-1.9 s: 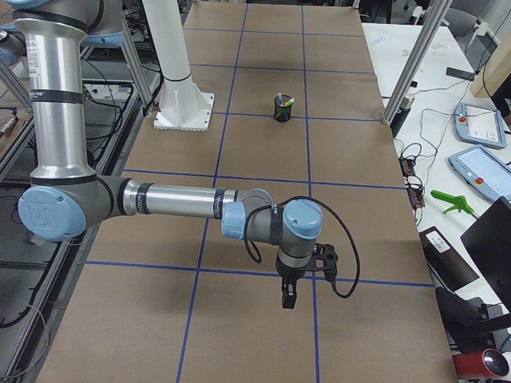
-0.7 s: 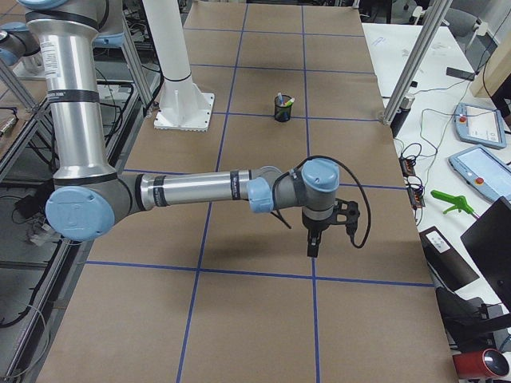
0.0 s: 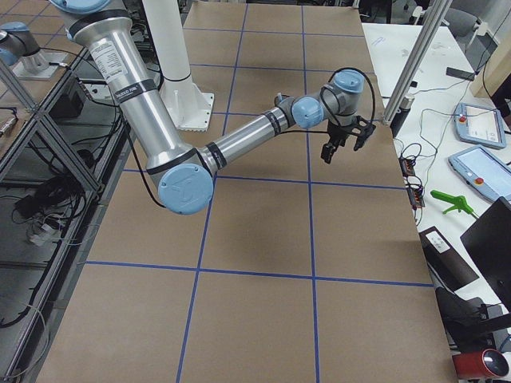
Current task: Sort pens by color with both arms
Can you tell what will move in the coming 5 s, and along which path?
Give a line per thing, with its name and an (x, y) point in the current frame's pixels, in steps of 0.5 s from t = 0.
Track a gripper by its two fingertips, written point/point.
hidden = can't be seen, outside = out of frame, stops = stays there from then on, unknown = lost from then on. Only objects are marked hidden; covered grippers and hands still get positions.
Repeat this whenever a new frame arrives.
robot's left gripper: outside/(320, 1) outside outside/(322, 3) (319, 9)/(320, 15) (315, 21)/(316, 28) (311, 28)/(313, 35) (308, 32)/(310, 39) stops
robot's right gripper: (341, 149)/(328, 165) (329, 116)/(312, 127) (313, 94)/(298, 102) (295, 80)/(282, 89) (290, 85)/(278, 92) (288, 90)/(279, 96) (279, 92)/(270, 98) (275, 94)/(269, 98) (278, 94)/(272, 99) (282, 93)/(275, 98) (285, 96)/(278, 101)

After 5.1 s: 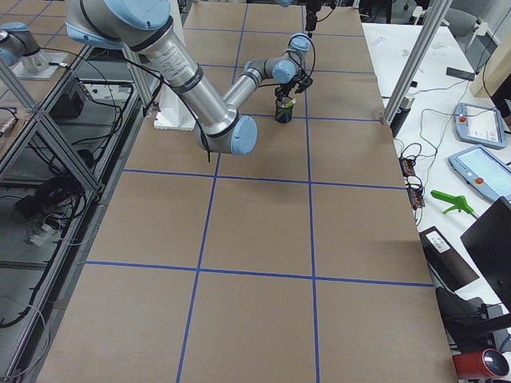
blue marker pen: (283, 107) (283, 107) (283, 107) (283, 107) (283, 107) (283, 107) (283, 107) (283, 106) (286, 99) (287, 92) (287, 83)
robot's right gripper: (285, 96)/(279, 101) (284, 96)/(280, 100) (283, 97)/(281, 99) (285, 95)/(279, 100) (283, 95)/(278, 99) (282, 96)/(278, 100) (280, 97)/(278, 98) (281, 96)/(279, 98) (285, 89)/(283, 90) (284, 81)/(282, 83) (283, 72)/(281, 73)

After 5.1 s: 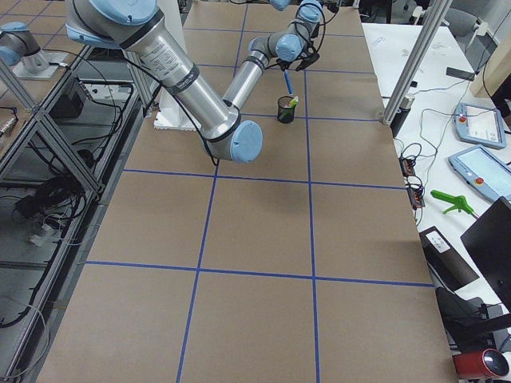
blue marker pen: (287, 81) (302, 88) (318, 110) (331, 131) (334, 137) (329, 139) (323, 140) (318, 141) stops
robot's left gripper: (304, 41)/(309, 47) (300, 50)/(306, 57) (293, 69)/(301, 77) (284, 84)/(297, 93) (277, 93)/(294, 99) (275, 102)/(293, 104) (275, 104)/(292, 106) (278, 105)/(293, 106) (282, 104)/(294, 105) (284, 104)/(294, 105) (286, 105)/(291, 105)
robot's right gripper: (284, 69)/(282, 71) (297, 78)/(295, 80) (305, 108)/(304, 111) (322, 125)/(322, 128) (323, 131)/(323, 134) (314, 130)/(314, 132) (309, 132)/(309, 135) (308, 133)/(308, 138) (316, 125)/(314, 141) (329, 131)/(325, 148) (330, 144)/(323, 160)

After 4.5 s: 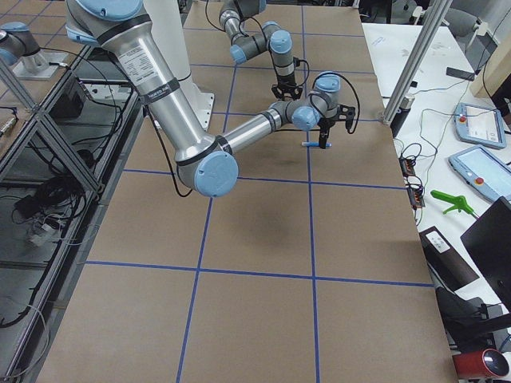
white marker with red cap: hidden hidden hidden hidden (290, 100) (295, 101) (301, 102) (304, 102) hidden hidden hidden
robot's left gripper: (284, 104)/(294, 105) (286, 105)/(291, 105) (287, 105)/(291, 105) (287, 104)/(291, 104) (285, 94)/(289, 95) (282, 86)/(286, 86) (292, 86)/(295, 86) (307, 96)/(310, 96) (319, 103)/(321, 103) (321, 108)/(323, 108) (315, 116)/(316, 116)
robot's right gripper: (328, 131)/(324, 148) (330, 142)/(324, 159) (328, 148)/(320, 163) (327, 147)/(320, 162) (329, 142)/(321, 157) stops

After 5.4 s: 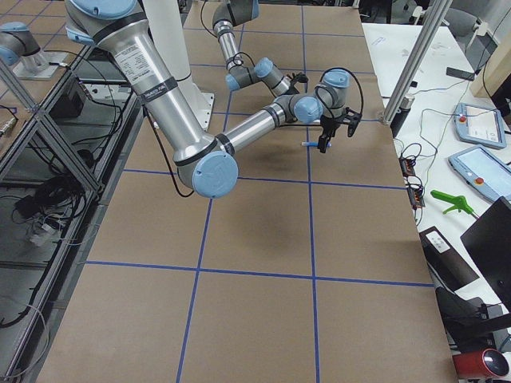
robot's left gripper: (311, 119)/(313, 120) (308, 116)/(312, 118) (306, 95)/(309, 98) (308, 60)/(313, 62) (300, 33)/(304, 39) (298, 21)/(300, 28) (295, 17)/(296, 26) (294, 12)/(294, 21) (296, 10)/(295, 19) (299, 7)/(297, 16) (304, 6)/(302, 14)
robot's right gripper: (331, 137)/(322, 152) (331, 136)/(322, 151) (331, 136)/(322, 151) (329, 134)/(321, 148) (316, 107)/(303, 118) (301, 99)/(288, 106) (297, 95)/(284, 102) (309, 96)/(295, 103) (315, 101)/(301, 109) (306, 97)/(294, 105) (302, 98)/(291, 105)

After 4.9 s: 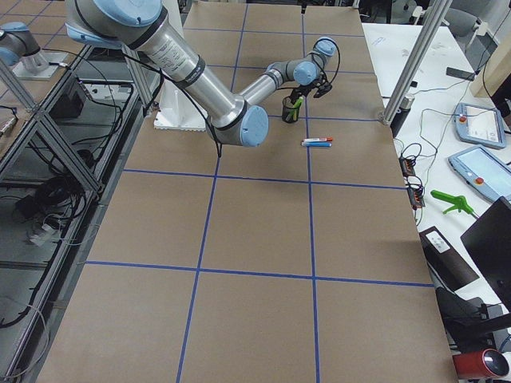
green highlighter pen: (294, 109) (294, 109) (294, 109) (293, 109) (293, 109) (292, 110) (292, 110) (291, 110) (291, 109) (291, 106) (292, 98)
robot's left gripper: (303, 6)/(301, 14) (307, 6)/(306, 13) (309, 6)/(308, 13) (313, 6)/(314, 13) (314, 9)/(315, 15) (314, 9)/(316, 15) (313, 11)/(315, 17) (308, 30)/(312, 35) (298, 53)/(303, 55) (284, 76)/(289, 76) (272, 90)/(277, 91)
robot's right gripper: (303, 97)/(292, 104) (300, 98)/(289, 105) (299, 99)/(290, 104) (298, 100)/(289, 105) (299, 103)/(291, 107) (297, 103)/(290, 107) (295, 105)/(290, 108) (295, 105)/(290, 107) (293, 104)/(291, 105) (293, 98)/(291, 100) (296, 87)/(293, 89)

